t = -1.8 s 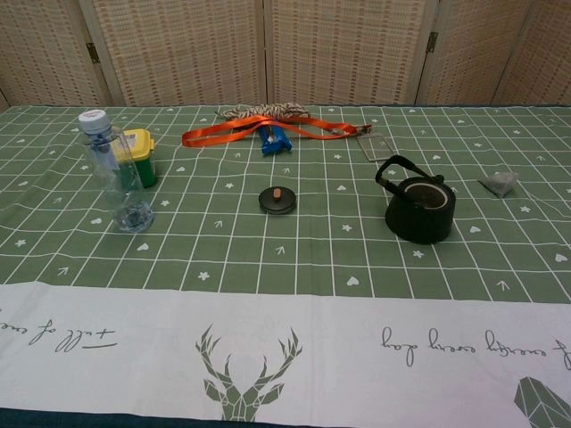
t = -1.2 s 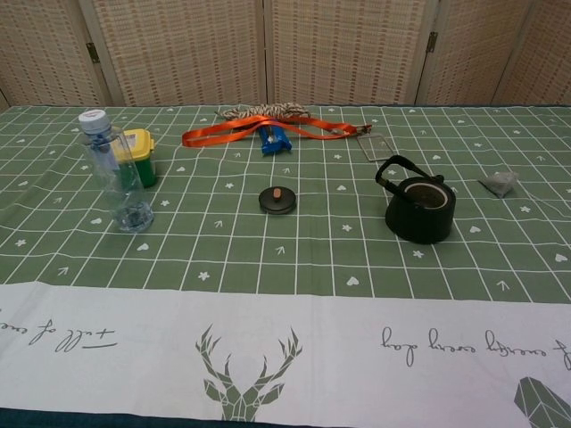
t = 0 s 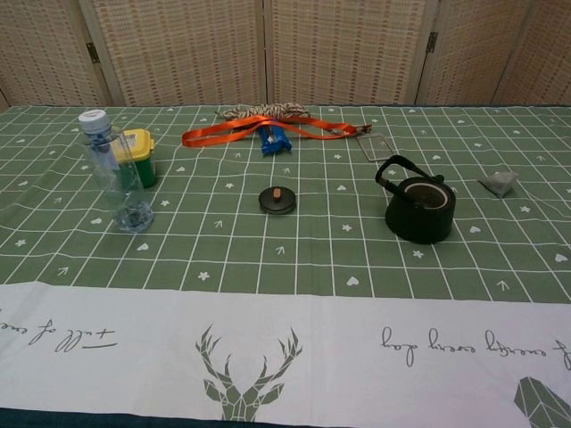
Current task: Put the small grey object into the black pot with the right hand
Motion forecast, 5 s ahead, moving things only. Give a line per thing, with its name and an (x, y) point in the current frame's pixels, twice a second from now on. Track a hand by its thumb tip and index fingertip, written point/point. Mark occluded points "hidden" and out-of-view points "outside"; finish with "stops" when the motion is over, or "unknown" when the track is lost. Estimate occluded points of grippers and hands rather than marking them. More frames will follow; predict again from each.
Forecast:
grey tea bag: (500, 184) (500, 184) (500, 184) (500, 184) (500, 184) (500, 184) (500, 184) (500, 184) (503, 184) (495, 172) (462, 151)
robot's right hand: outside outside outside outside outside outside outside outside outside (555, 23) outside

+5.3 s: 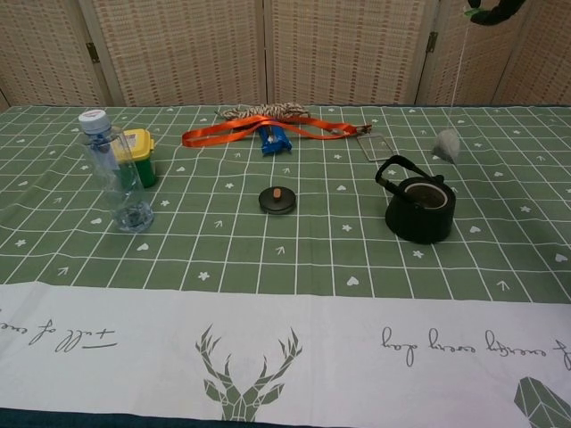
grey tea bag: (447, 146) (401, 142) (406, 141) (408, 149) (413, 159) (415, 175) (421, 184) (428, 188) stops
right robot hand: (472, 18)/(475, 5) (441, 32)/(442, 21) (435, 23)/(437, 12) (443, 31)/(444, 19) (451, 43)/(451, 31) (459, 63)/(459, 51) (467, 95)/(468, 84) (473, 135)/(474, 125) (523, 181)/(515, 169) outside (554, 180)/(517, 138)

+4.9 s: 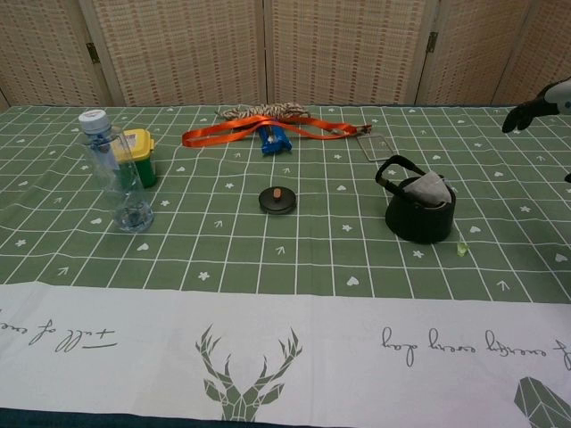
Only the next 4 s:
right robot hand: (567, 178)/(519, 128) (501, 188)/(510, 181) (476, 174)/(487, 160) (478, 192)/(486, 178) (482, 205)/(487, 189) (472, 215)/(476, 199) (459, 223)/(464, 208) (495, 178)/(501, 166) (522, 150)/(530, 143)

